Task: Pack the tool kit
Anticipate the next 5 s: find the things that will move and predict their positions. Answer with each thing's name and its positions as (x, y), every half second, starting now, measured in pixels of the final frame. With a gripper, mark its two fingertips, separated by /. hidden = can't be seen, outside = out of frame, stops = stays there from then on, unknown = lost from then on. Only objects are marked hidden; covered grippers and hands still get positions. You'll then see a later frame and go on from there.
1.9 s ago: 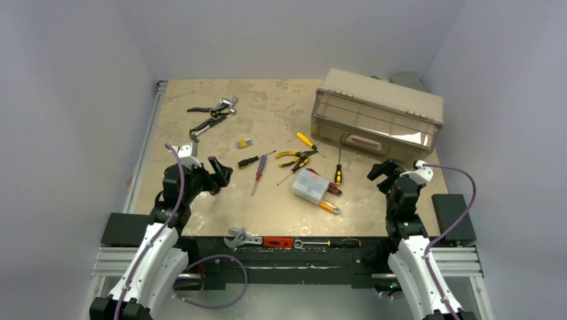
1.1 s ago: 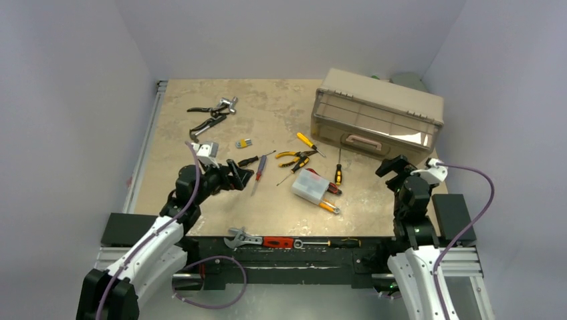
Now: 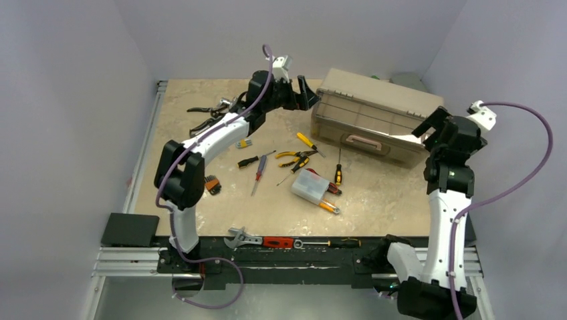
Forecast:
beige toolbox with translucent lid: (377, 117) (377, 116) (380, 114) (382, 117) (383, 118) (380, 113) (377, 119) (377, 119) (369, 115) (354, 107) (338, 100)
black and yellow screwdriver: (338, 167) (338, 167) (338, 167) (342, 168) (343, 169) (345, 170) (354, 178) stops
robot's left gripper: (301, 96)/(319, 98) (316, 102)/(331, 101) (320, 110)/(330, 108) (313, 101)/(329, 102) (320, 65)/(337, 71) (321, 85)/(332, 88) (330, 110)/(339, 113) (328, 95)/(345, 97) (323, 109)/(335, 107) (301, 110)/(306, 108) (288, 129)/(294, 126)
robot's right gripper: (426, 125)/(450, 144) (416, 116)/(431, 133) (387, 117)/(400, 129) (415, 113)/(432, 131) (430, 128)/(441, 150) (414, 112)/(423, 130) (399, 115)/(409, 132) (395, 121)/(405, 138) (383, 118)/(391, 133) (361, 92)/(371, 103) (343, 87)/(354, 97)

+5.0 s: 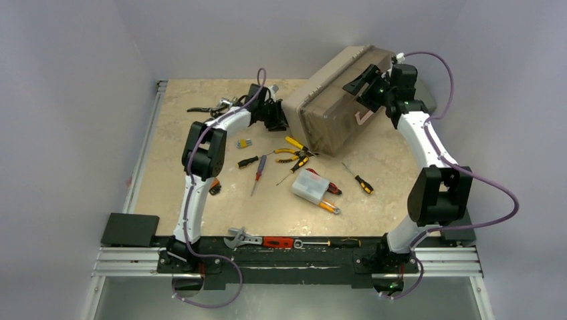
beige toolbox with translucent lid: (338, 100) (339, 100) (338, 101) (319, 112) (319, 112) (319, 113) (313, 115) (311, 116) (315, 123) stops
black and yellow screwdriver: (293, 171) (293, 171) (291, 171) (289, 171) (289, 171) (283, 174) (264, 181) stops
yellow-handled screwdriver: (300, 146) (300, 146) (296, 147) (289, 147) (276, 138) (269, 137) (267, 134) hidden (257, 133) stops
yellow-handled pliers: (292, 156) (293, 156) (293, 156) (291, 158) (293, 156) (291, 154) (284, 147) hidden (265, 138) stops
red utility knife: (324, 182) (324, 182) (324, 182) (325, 182) (325, 182) (320, 183) (302, 185) (295, 188) stops
robot's left gripper: (288, 129)/(294, 126) (296, 128)/(301, 125) (310, 149)/(317, 144) (270, 133)/(281, 126) (266, 133)/(278, 125) (282, 128)/(293, 119) (272, 119)/(284, 110) (297, 93)/(308, 88) (297, 97)/(313, 96) (289, 102)/(306, 105) (290, 99)/(298, 99)
robot's right gripper: (343, 87)/(354, 97) (346, 87)/(358, 97) (344, 77)/(355, 86) (330, 90)/(341, 98) (346, 74)/(364, 83) (346, 105)/(361, 112) (323, 135)/(338, 138) (308, 137)/(322, 142) (310, 140)/(325, 145) (334, 147)/(346, 155) (332, 149)/(334, 159)

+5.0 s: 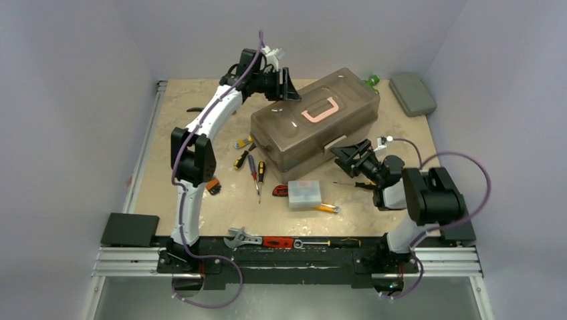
beige toolbox with translucent lid: (315, 123) (306, 117) (302, 113) (298, 109) (301, 106) (306, 107) (320, 109) (323, 109) (325, 108) (336, 105) (342, 105)
robot's left gripper: (290, 100)/(299, 99) (282, 95)/(288, 93) (275, 93)/(281, 90) (272, 93)/(278, 90) (269, 101)/(274, 98) (271, 117)/(277, 114) (283, 125)/(289, 122) (284, 124)/(290, 121) (288, 119)/(294, 115) (313, 110)/(320, 108) (319, 107)/(327, 105)
robot's right gripper: (332, 149)/(335, 159) (326, 134)/(326, 143) (326, 118)/(324, 126) (326, 111)/(323, 119) (328, 91)/(324, 97) (328, 84)/(325, 89) (333, 82)/(337, 89) (347, 103)/(359, 113) (353, 116)/(356, 123) (376, 119)/(377, 123) (379, 121)/(380, 125)

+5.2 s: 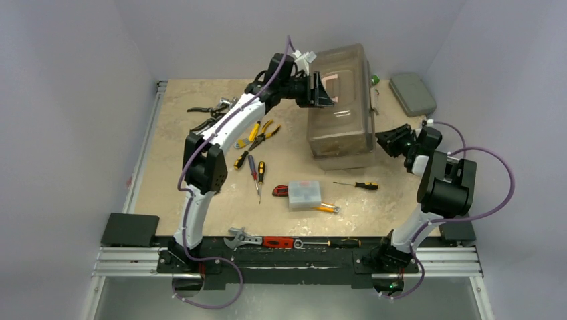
robot's left gripper: (325, 106)/(333, 105) (314, 103)/(329, 104) (310, 118)/(328, 116) (316, 115)/(328, 110) (315, 111)/(321, 107) (315, 110)/(321, 107) (308, 111)/(320, 104) (308, 111)/(320, 104) (303, 113)/(316, 108) (297, 121)/(311, 116) (293, 108)/(306, 102)
robot's right gripper: (375, 134)/(377, 139) (374, 143)/(377, 149) (381, 127)/(392, 142) (381, 107)/(387, 122) (376, 101)/(377, 115) (376, 101)/(376, 115) (365, 90)/(372, 104) (332, 92)/(348, 101) (324, 84)/(344, 90) (312, 82)/(334, 89) (316, 78)/(326, 90)

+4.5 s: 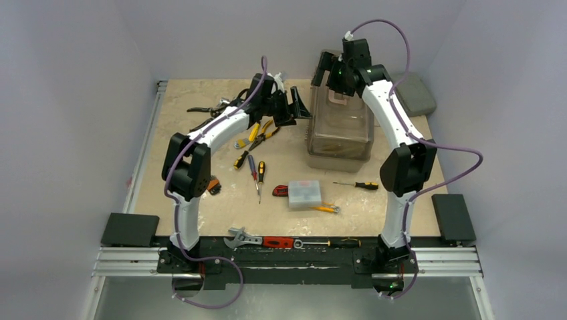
beige toolbox with translucent lid: (341, 110) (335, 111) (329, 112) (325, 112) (325, 112) (324, 109) (321, 106) (317, 104) (314, 104) (309, 102) (306, 101)
robot's left gripper: (297, 122)/(311, 116) (293, 112)/(306, 106) (304, 85)/(314, 77) (311, 88)/(318, 82) (320, 89)/(320, 89) (316, 84)/(316, 84) (302, 79)/(302, 79) (298, 78)/(298, 78) (294, 78)/(294, 78) (287, 79)/(288, 75) (277, 82)/(278, 81)
robot's right gripper: (313, 82)/(335, 89) (316, 78)/(327, 90) (312, 83)/(315, 95) (312, 83)/(315, 95) (326, 81)/(330, 94) (360, 86)/(370, 99) (356, 98)/(362, 112) (350, 96)/(352, 109) (343, 93)/(344, 107) (331, 88)/(331, 100) (323, 81)/(326, 93)

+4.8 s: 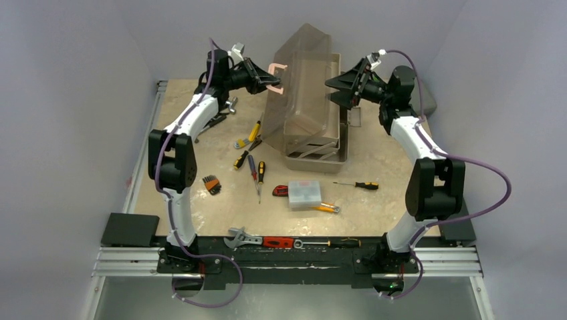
beige toolbox with translucent lid: (307, 101) (305, 101) (304, 101) (311, 101) (321, 101) (326, 102) (332, 104) (337, 108) stops
robot's left gripper: (279, 81)/(280, 80) (274, 82)/(274, 82) (274, 82)/(274, 82) (273, 82)/(273, 82) (270, 90)/(271, 90) (265, 102)/(268, 92) (269, 119)/(272, 110) (247, 126)/(259, 119) (247, 132)/(263, 131) (247, 136)/(254, 137) (237, 146)/(247, 148)
robot's right gripper: (325, 83)/(325, 96) (339, 82)/(354, 91) (342, 130)/(356, 135) (352, 138)/(352, 138) (372, 135)/(372, 135) (387, 135)/(387, 135) (397, 133)/(397, 133) (402, 127)/(402, 127) stops

